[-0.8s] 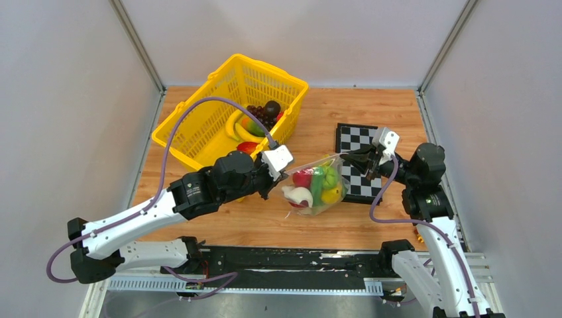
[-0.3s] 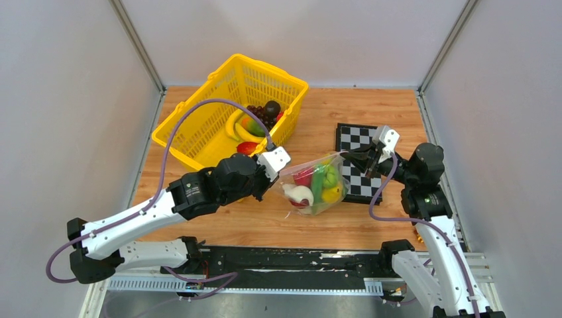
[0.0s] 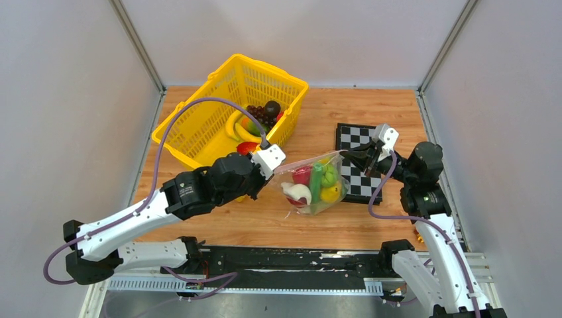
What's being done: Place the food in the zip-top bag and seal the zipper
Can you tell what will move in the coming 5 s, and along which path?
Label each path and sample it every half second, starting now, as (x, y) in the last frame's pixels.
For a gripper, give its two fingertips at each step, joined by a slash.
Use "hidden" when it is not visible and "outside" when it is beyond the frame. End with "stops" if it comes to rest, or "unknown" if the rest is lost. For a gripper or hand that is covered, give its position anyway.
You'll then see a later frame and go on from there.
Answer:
clear zip-top bag of toy food: (313, 184) (311, 183) (310, 182) (309, 178) (309, 171) (312, 179) (318, 197) (319, 207) (311, 207) (292, 200) (290, 198)
robot's left gripper: (269, 174)/(269, 174) (265, 173)/(265, 173) (257, 168)/(265, 177) (230, 152)/(255, 168) (228, 151)/(255, 164) (240, 153)/(265, 169) (278, 183)/(293, 204) (280, 193)/(296, 211) (264, 181)/(285, 196) (242, 170)/(265, 179) (249, 162)/(271, 175)
robot's right gripper: (341, 150)/(342, 149) (341, 150)/(341, 149) (341, 148)/(341, 147) (335, 137)/(335, 136) (319, 139)/(319, 138) (310, 187)/(311, 186) (325, 207)/(333, 198) (341, 192)/(365, 191) (316, 203)/(337, 206) (291, 190)/(310, 189) (322, 163)/(347, 159)

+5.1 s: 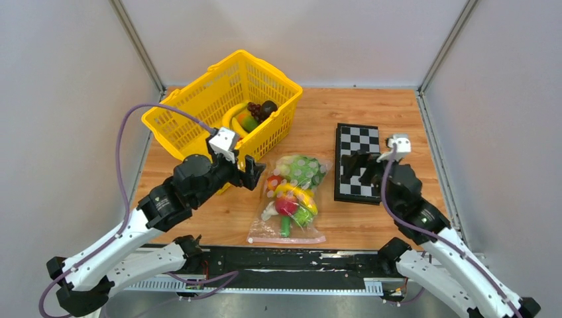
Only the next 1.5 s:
robot's left gripper: (240, 152)/(264, 164) (195, 137)/(226, 141) (168, 144)/(197, 138) (166, 146)/(195, 139)
robot's right gripper: (343, 156)/(370, 155) (359, 155)/(388, 156) (353, 153)/(383, 152) (349, 156)/(378, 153)

